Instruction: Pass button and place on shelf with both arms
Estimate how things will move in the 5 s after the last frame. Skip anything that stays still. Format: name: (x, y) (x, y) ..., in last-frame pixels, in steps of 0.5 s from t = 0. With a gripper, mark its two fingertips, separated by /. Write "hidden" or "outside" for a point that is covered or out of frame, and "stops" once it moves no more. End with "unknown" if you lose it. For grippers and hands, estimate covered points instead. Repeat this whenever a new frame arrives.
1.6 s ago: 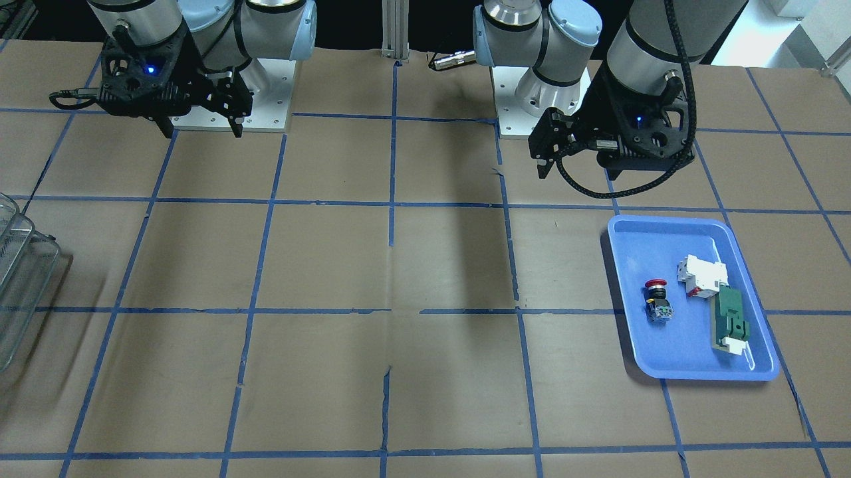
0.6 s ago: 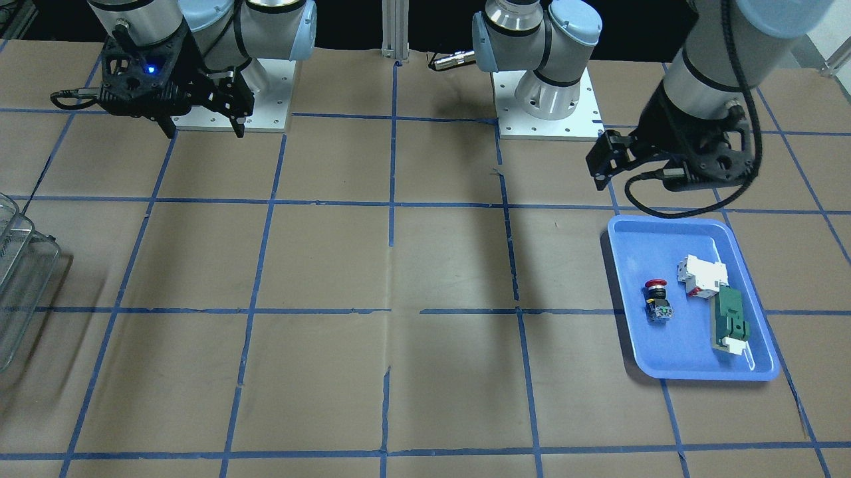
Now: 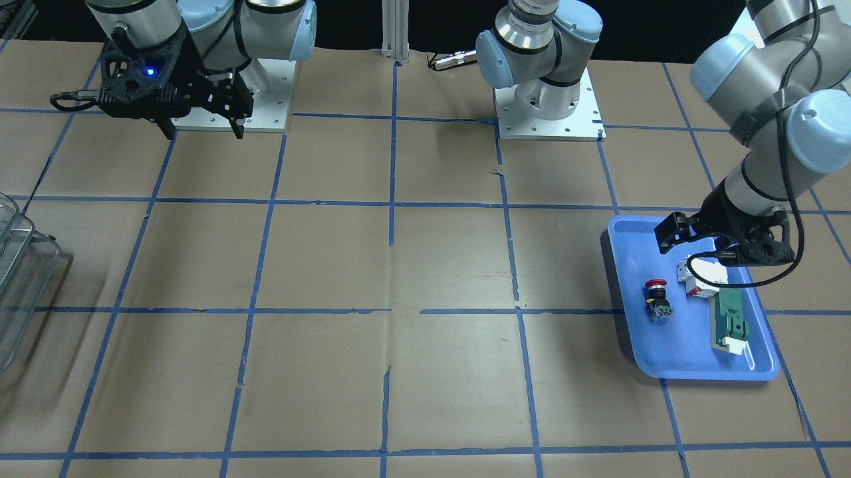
red-capped push button: (657, 299) (657, 299) (657, 299) (657, 299) (657, 299) (660, 302) (599, 305) (519, 308) (444, 296) (365, 269) (330, 243)
robot's left gripper: (712, 247)/(660, 249) (687, 286)/(641, 284) (675, 290)/(631, 287) (676, 286)/(639, 283) (666, 285)/(642, 284) (669, 288)/(650, 285) (641, 301)/(621, 292) (548, 309)/(531, 293) (460, 305)/(448, 286) (362, 273)/(355, 250) (316, 236)/(312, 213)
robot's right gripper: (238, 136)/(174, 136) (237, 138)/(174, 137) (238, 146)/(176, 143) (233, 156)/(173, 148) (209, 166)/(150, 154) (208, 177)/(154, 162) (229, 191)/(188, 170) (235, 209)/(212, 179) (204, 234)/(195, 196) (231, 232)/(227, 190) (232, 243)/(236, 194)

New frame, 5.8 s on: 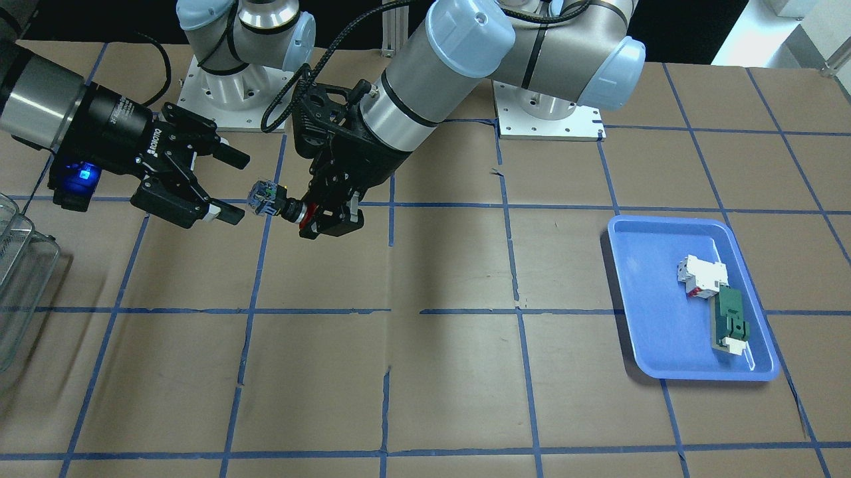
red-capped push button: (277, 202) (277, 202) (277, 202) (277, 202) (277, 202) (279, 201) (281, 201) (259, 206) (226, 214) hidden hidden
robot's left gripper: (305, 234)/(302, 211) (305, 234)/(302, 210) (305, 234)/(302, 211) (305, 234)/(302, 210) (305, 234)/(303, 210) (307, 234)/(304, 210) (311, 237)/(308, 209) (339, 252)/(327, 200) (438, 256)/(411, 208) (551, 265)/(505, 222) (573, 250)/(517, 219)
robot's right gripper: (243, 215)/(249, 163) (249, 211)/(254, 159) (254, 225)/(259, 173) (259, 229)/(264, 177) (266, 229)/(270, 180) (277, 217)/(278, 194) (276, 217)/(278, 194) (275, 217)/(277, 194) (237, 228)/(238, 207) (125, 224)/(115, 208) outside

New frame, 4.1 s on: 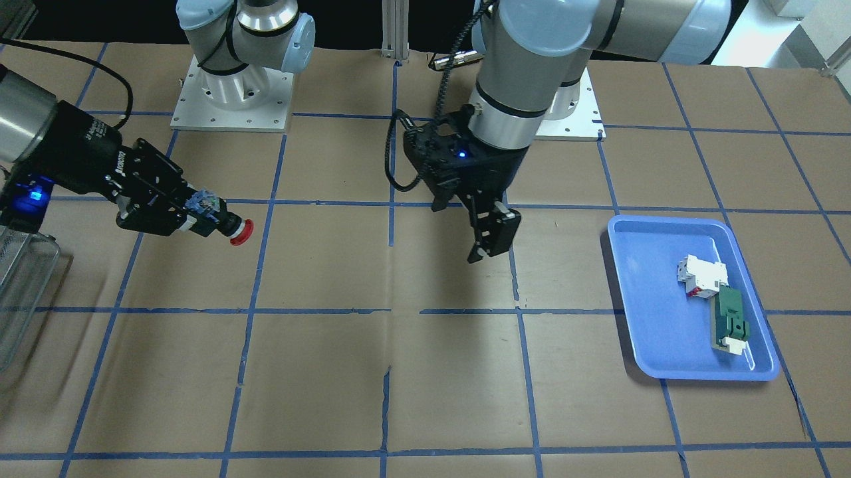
robot's left gripper: (471, 259)/(438, 212) (560, 265)/(512, 224) (577, 244)/(521, 215) (600, 226)/(539, 205) (618, 204)/(555, 187) (627, 190)/(564, 180) (624, 190)/(562, 186) (619, 190)/(559, 191) stops
robot's right gripper: (217, 230)/(216, 210) (88, 217)/(74, 203) outside outside outside outside outside outside outside (148, 180)/(77, 177) (239, 147)/(171, 150)

